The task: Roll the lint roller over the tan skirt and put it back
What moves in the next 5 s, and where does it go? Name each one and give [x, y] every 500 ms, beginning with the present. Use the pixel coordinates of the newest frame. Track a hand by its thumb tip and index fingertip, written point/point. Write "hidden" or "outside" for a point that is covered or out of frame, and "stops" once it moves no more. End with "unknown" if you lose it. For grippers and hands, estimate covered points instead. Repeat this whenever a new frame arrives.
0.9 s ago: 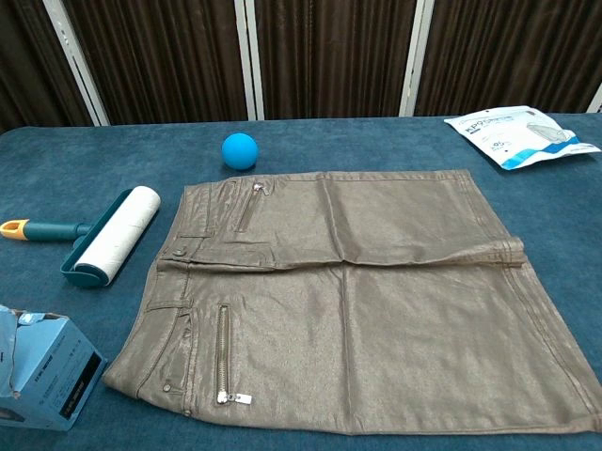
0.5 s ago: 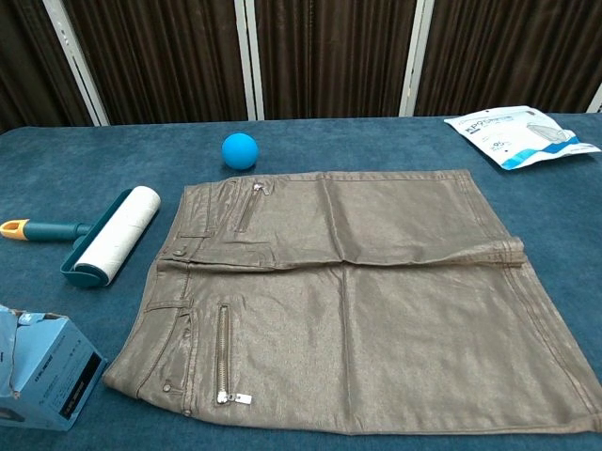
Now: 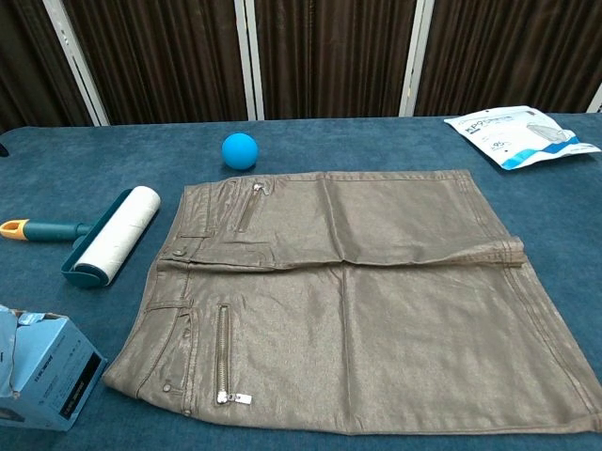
teal and white lint roller: [96, 236] [96, 236] [96, 236] [96, 236] [100, 226] [131, 186] [163, 177] [192, 211] [247, 223] [314, 243] [366, 260]
five-fingered robot hand: [0, 202]/[8, 155] [39, 233]/[67, 198] [50, 245]/[82, 210] [53, 249]/[80, 221] [51, 235]/[75, 213] [80, 187]/[106, 168] [113, 171]/[139, 154] [147, 197]/[173, 182] [202, 206]/[225, 190] [268, 228]/[290, 208] [320, 247]/[340, 226]

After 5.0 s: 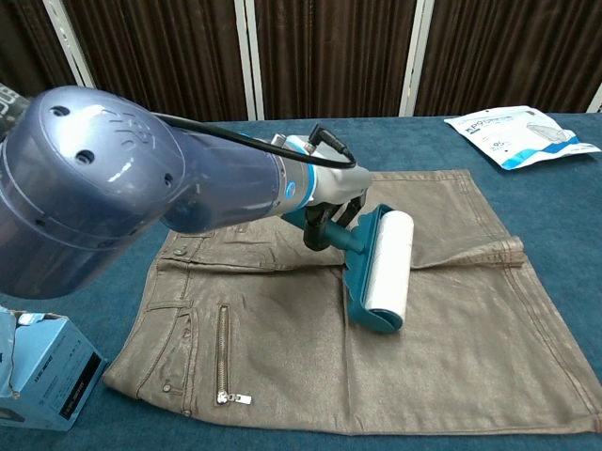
teal and white lint roller: [366, 260] [331, 252] [213, 229] [214, 225] [262, 235] [340, 260] [338, 266] [254, 246] [173, 232] [120, 225] [108, 230]
five-fingered robot hand: [320, 247]/[340, 226] [286, 237]/[307, 218] [169, 225]/[197, 206] [171, 224]/[198, 204] [218, 233]/[245, 212] [293, 256]/[318, 234] [290, 263]/[316, 240] [206, 242]/[236, 220] [128, 231]/[160, 210] [75, 224]/[107, 202] [57, 216]/[89, 183]

